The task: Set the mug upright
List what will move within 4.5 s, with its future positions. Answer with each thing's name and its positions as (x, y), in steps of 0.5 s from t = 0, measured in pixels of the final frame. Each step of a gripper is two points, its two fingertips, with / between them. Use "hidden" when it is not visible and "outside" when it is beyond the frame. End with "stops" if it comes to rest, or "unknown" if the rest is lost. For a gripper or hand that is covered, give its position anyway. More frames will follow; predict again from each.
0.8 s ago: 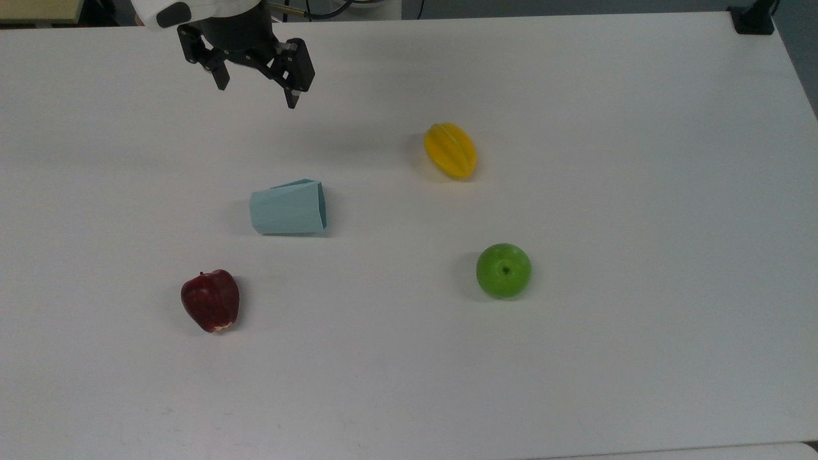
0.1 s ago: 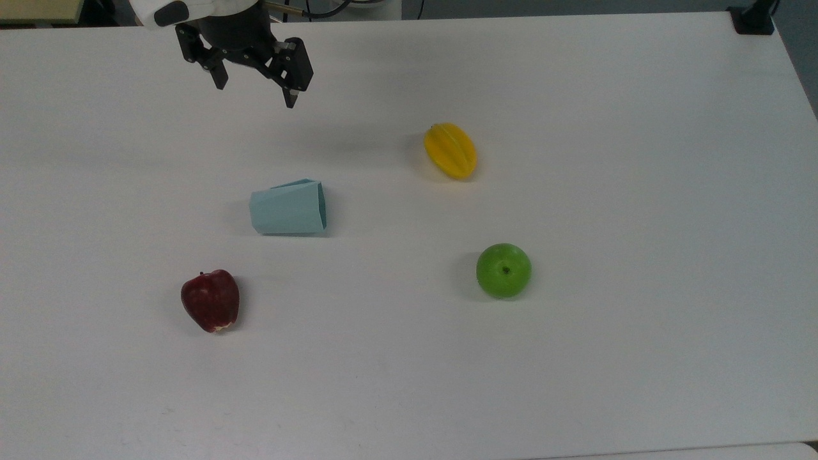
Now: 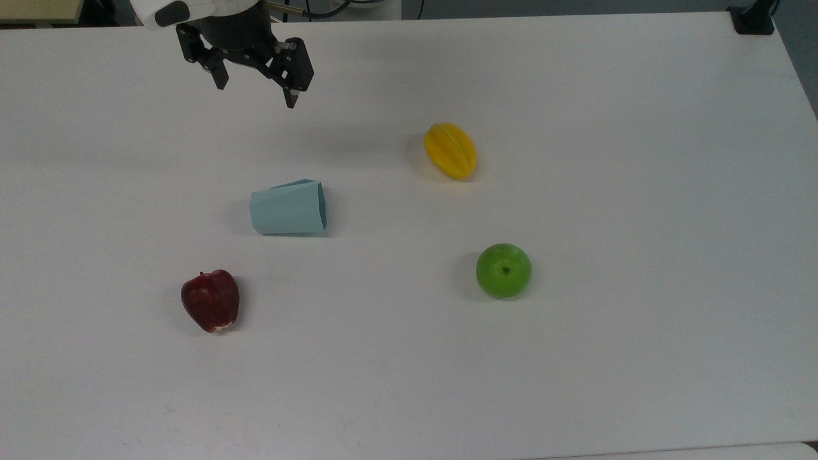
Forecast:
light blue mug: (289, 208) (289, 208) (289, 208) (289, 208) (285, 210) (301, 220) (331, 212) (350, 196) stops
gripper: (227, 85)/(289, 102) (231, 94)/(295, 111) (264, 141)/(324, 155) (271, 180)/(326, 194) (273, 192)/(311, 205) (280, 202)/(288, 206) (298, 206)/(303, 209) (326, 182)/(333, 183) (316, 184)/(348, 190) (261, 153)/(322, 166)

